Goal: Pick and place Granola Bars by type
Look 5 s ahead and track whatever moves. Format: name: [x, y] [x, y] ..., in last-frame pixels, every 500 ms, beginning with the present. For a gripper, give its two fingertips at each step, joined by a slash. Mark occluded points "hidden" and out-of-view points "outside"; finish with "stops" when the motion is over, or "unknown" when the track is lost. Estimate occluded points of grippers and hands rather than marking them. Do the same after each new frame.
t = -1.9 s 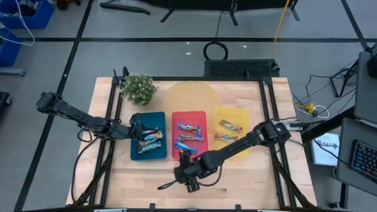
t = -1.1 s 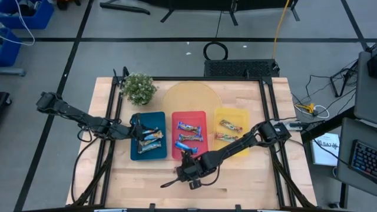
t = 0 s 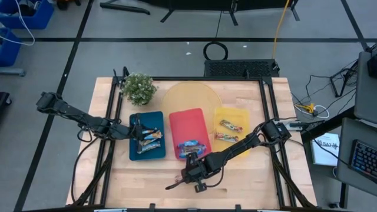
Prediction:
green and orange granola bar: [186, 175] [185, 174] [205, 152] [224, 130] [224, 130] [224, 130] [225, 131] stops
red tray: [190, 134] [190, 134] [190, 133] [190, 133] [190, 133] [190, 133] [190, 133] [190, 133] [190, 133] [190, 131] [191, 124]
robot's right gripper: [189, 176]/[188, 174] [188, 175]/[187, 174] [207, 144]/[207, 143] [229, 136]/[229, 135] [229, 141]/[230, 138] [232, 142]/[235, 135] [217, 141]/[218, 137] [203, 137]/[203, 137] [188, 170]/[188, 170] [180, 157]/[180, 157] [178, 159]/[178, 159]

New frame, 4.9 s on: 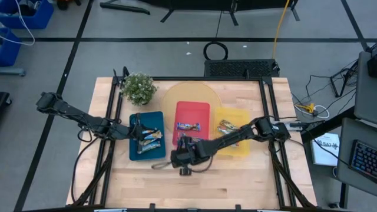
robot's left gripper: [156, 131]/[156, 133] [156, 131]/[156, 133] [156, 131]/[156, 133] [156, 131]/[156, 133] [156, 131]/[156, 133] [156, 131]/[156, 133] [157, 131]/[157, 133] [159, 158]/[159, 161] [152, 171]/[152, 173] [143, 161]/[143, 163] [141, 159]/[142, 161]
robot's right gripper: [178, 154]/[178, 154] [201, 167]/[201, 167] [223, 163]/[223, 163] [226, 159]/[226, 159] [233, 157]/[233, 157] [238, 154]/[238, 154] [229, 159]/[229, 159] [216, 156]/[216, 156] [215, 151]/[215, 151] stops

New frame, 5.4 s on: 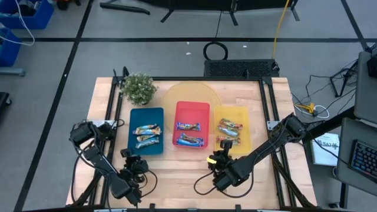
robot's left gripper: [138, 155]/[139, 157] [144, 163]/[144, 163] [157, 147]/[157, 148] [162, 132]/[162, 132] [142, 128]/[142, 128] [139, 126]/[139, 126] [144, 125]/[144, 125] stops
robot's right gripper: [214, 151]/[214, 151] [210, 161]/[210, 161] [209, 142]/[209, 142] [218, 131]/[218, 131] [231, 128]/[231, 128] [237, 124]/[237, 124] stops

